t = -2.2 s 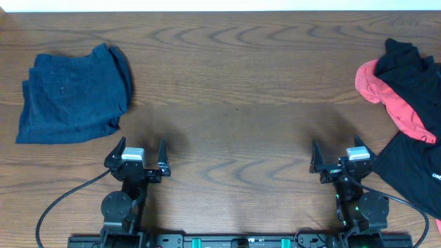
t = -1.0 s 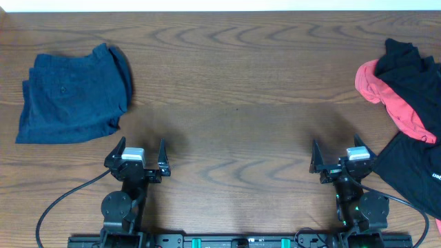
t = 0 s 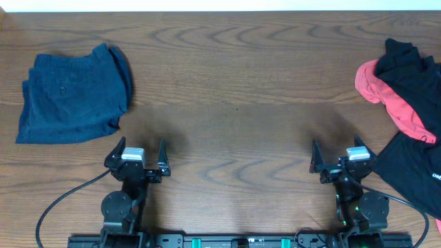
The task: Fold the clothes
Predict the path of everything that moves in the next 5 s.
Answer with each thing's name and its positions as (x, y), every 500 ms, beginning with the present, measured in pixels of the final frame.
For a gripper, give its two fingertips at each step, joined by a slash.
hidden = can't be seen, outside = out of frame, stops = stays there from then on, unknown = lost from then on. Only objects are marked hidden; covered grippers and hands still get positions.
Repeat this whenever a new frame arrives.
black T-shirt with white logo: (418, 130) (418, 130) (418, 130) (418, 130) (418, 130) (418, 130) (418, 128) (418, 123) (389, 114) (357, 112) (340, 107)
robot's left gripper: (125, 138)/(163, 141) (125, 138)/(163, 141) (129, 142)/(164, 143) (130, 132)/(166, 131) (137, 129)/(171, 130) (137, 129)/(171, 130) (137, 129)/(171, 129) (137, 126)/(171, 127) (136, 125)/(171, 126) (136, 125)/(171, 125) (137, 119)/(172, 120)
robot's right gripper: (315, 140)/(353, 135) (315, 140)/(353, 135) (316, 144)/(351, 143) (334, 142)/(371, 149) (346, 149)/(381, 162) (368, 161)/(400, 179) (391, 176)/(391, 176) (382, 132)/(382, 132) (280, 110)/(280, 110) (231, 73)/(238, 70) (268, 94)/(300, 90)

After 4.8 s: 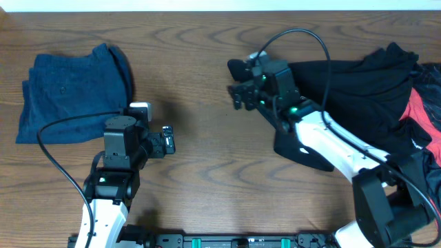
black T-shirt with white logo: (342, 107) (338, 107) (338, 107) (338, 107) (335, 107) (313, 106) (245, 101) (232, 100) (231, 100) stops
robot's left gripper: (136, 124)/(171, 125) (156, 110)/(188, 112) (227, 116)/(253, 122) (259, 136)/(284, 146) (280, 144)/(288, 147) (238, 131)/(238, 131) (138, 94)/(146, 91) (180, 142)/(202, 129) (203, 156)/(222, 144) (211, 157)/(228, 144) (213, 155)/(214, 155)
robot's right gripper: (232, 88)/(260, 79) (320, 106)/(356, 111) (333, 115)/(368, 126) (331, 120)/(367, 131) (331, 121)/(367, 132) (331, 122)/(367, 133) stops

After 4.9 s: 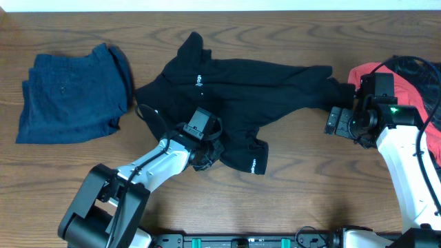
black T-shirt with white logo: (230, 101) (222, 109) (220, 110) (220, 110) (220, 106) stops
robot's left gripper: (218, 152)/(219, 151) (167, 159)/(167, 158) (155, 158)/(156, 158) (154, 157)/(155, 156) (152, 158)/(152, 158) (149, 154)/(150, 154) stops
robot's right gripper: (331, 125)/(367, 136) (327, 122)/(362, 130) (310, 101)/(340, 105) (296, 91)/(312, 93) (317, 48)/(331, 52) (303, 97)/(333, 103) (293, 107)/(320, 110) (295, 97)/(320, 100) (311, 83)/(312, 83) (315, 83)/(337, 89) (306, 118)/(331, 123)

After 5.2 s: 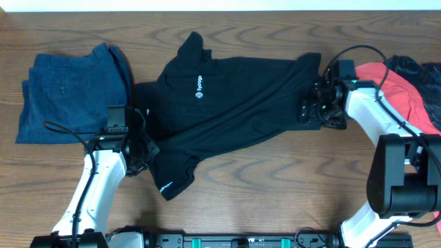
black T-shirt with white logo: (220, 106) (220, 107) (221, 107) (221, 107) (221, 107) (221, 107) (224, 105) (233, 101) (247, 99) (251, 95) (247, 57)
robot's left gripper: (148, 152)/(149, 152) (148, 152)/(148, 152) (147, 152)/(148, 152) (147, 152)/(148, 151) (147, 152)/(148, 151) (147, 152)/(148, 151) (152, 152)/(153, 151) (159, 107)/(159, 107) (127, 75)/(128, 75) (126, 47)/(127, 47) outside
robot's right gripper: (299, 120)/(324, 124) (308, 142)/(308, 142) (315, 91)/(335, 94) (310, 121)/(330, 125) (303, 123)/(320, 125) (309, 124)/(309, 124) (316, 122)/(316, 122) (362, 101)/(362, 101) (414, 56)/(414, 56) (419, 38)/(419, 38) (384, 3)/(384, 3)

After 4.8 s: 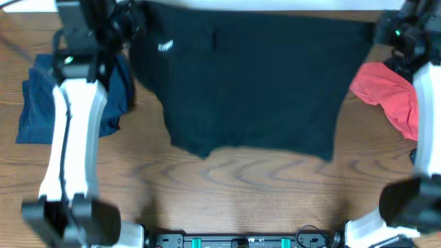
black T-shirt with white logo: (249, 77) (243, 17) (253, 64) (258, 97) (258, 99) (257, 97) (256, 93) stops
robot's left gripper: outside outside (169, 97)/(170, 97) (176, 154)/(177, 154) (175, 163)/(175, 162) (172, 136)/(172, 135) (171, 112)/(171, 112) (176, 104)/(177, 104) (176, 94)/(176, 93) (177, 111)/(192, 106) (206, 120)/(224, 122)
robot's right gripper: (383, 18)/(383, 18) outside (379, 91)/(379, 91) (375, 140)/(375, 140) (372, 155)/(372, 155) (362, 131)/(362, 131) (359, 116)/(359, 116) (358, 111)/(358, 111) (356, 101)/(357, 101) (354, 108)/(356, 109) (345, 130)/(347, 130)

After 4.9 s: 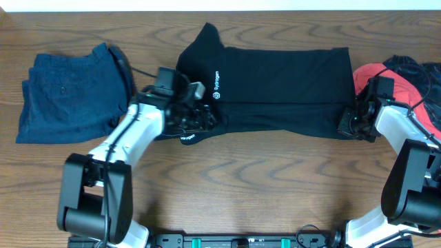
robot's left gripper: (201, 120)/(218, 120) (215, 117)/(233, 123) (216, 122)/(227, 126) (220, 116)/(221, 116) (226, 76)/(228, 77) (202, 95)/(219, 100) (184, 115)/(202, 119) (176, 117)/(194, 120) stops
robot's right gripper: (345, 130)/(347, 131) (345, 125)/(348, 126) (344, 123)/(347, 124) (343, 124)/(347, 125) (343, 125)/(346, 127) (343, 125)/(346, 127) (345, 104)/(353, 108) (345, 98)/(356, 103) (343, 100)/(353, 104) (347, 100)/(347, 100) (352, 87)/(355, 89)

